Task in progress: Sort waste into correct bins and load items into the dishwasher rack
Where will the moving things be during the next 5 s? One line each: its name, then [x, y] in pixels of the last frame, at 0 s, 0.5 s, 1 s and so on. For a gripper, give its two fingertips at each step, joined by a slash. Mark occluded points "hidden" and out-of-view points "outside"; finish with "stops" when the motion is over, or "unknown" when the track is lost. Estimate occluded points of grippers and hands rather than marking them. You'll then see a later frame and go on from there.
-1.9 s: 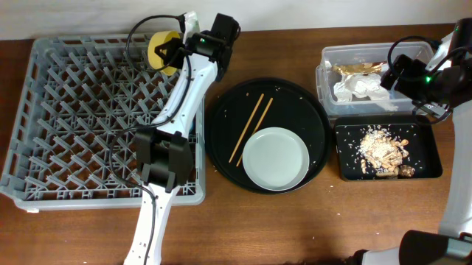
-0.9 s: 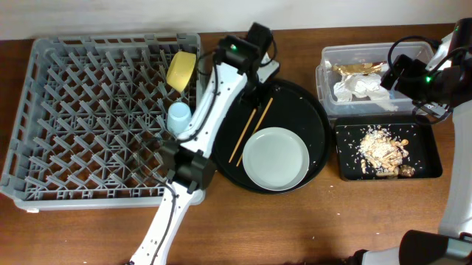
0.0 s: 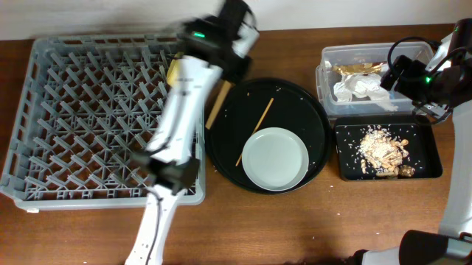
wooden chopstick: [222, 96] [182, 99] [160, 102] stops
wooden chopstick: [254, 132] [254, 132] [254, 132] [254, 132] [254, 132] [248, 114] [198, 108] [150, 109] stops
pale grey plate: [275, 158] [275, 158] [275, 158] [275, 158] [275, 158] [275, 158] [275, 158] [275, 158] [275, 158] [275, 158] [264, 150]
robot's left gripper: [238, 76]/[238, 76] [142, 73]/[142, 73] [175, 67]/[190, 69] [259, 95]/[273, 106] [258, 109]/[267, 116] [264, 112]/[264, 112] [158, 56]/[158, 56] [157, 70]/[170, 70] [233, 87]/[250, 92] [245, 132]/[257, 140] [256, 139]/[256, 140]
robot's right gripper: [383, 79]/[419, 100] [383, 79]/[419, 100] [383, 79]/[418, 100] [383, 79]/[418, 101] [383, 80]/[418, 101] [383, 80]/[418, 101] [383, 80]/[419, 101] [382, 80]/[418, 101] [347, 79]/[385, 92] stops

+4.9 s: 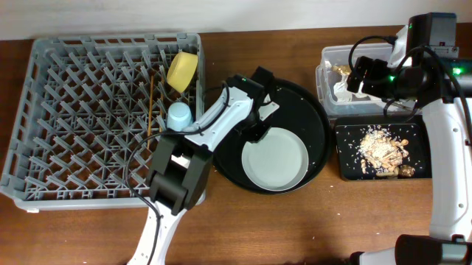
pale grey plate: [275, 158] [219, 115] [164, 72] [133, 47] [140, 52] [139, 54] [138, 57] [142, 63] [144, 66] stops
robot's left gripper: [251, 137]/[256, 140] [251, 100]/[251, 100] [119, 43]/[119, 43] [109, 38]/[109, 38] [117, 44]/[117, 44] [113, 47]/[113, 47] [118, 50]/[118, 50] [120, 54]/[141, 56] [158, 30]/[184, 29] [207, 40]/[244, 46] [198, 45]/[237, 51]
robot's right gripper: [349, 79]/[387, 92] [349, 79]/[388, 91] [349, 79]/[388, 91] [349, 79]/[388, 91] [350, 79]/[389, 92] [350, 79]/[390, 92] [351, 79]/[390, 91] [351, 79]/[390, 91] [351, 79]/[390, 91] [350, 87]/[389, 100] [394, 120]/[447, 132]

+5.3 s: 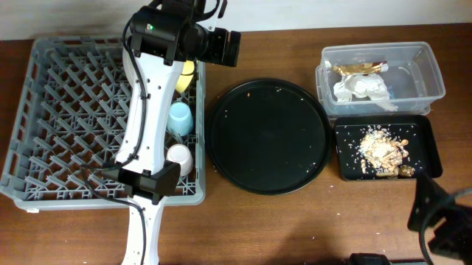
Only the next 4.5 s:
robot's left gripper: [198, 45]/[237, 51] [198, 45]/[237, 51] [198, 45]/[237, 51] [198, 45]/[237, 51] [188, 46]/[228, 54] [119, 71]/[162, 75] [112, 145]/[153, 145] [115, 170]/[156, 169] stops
robot's right gripper: [420, 171]/outside [353, 139]/[395, 139] [335, 159]/[371, 159] stops

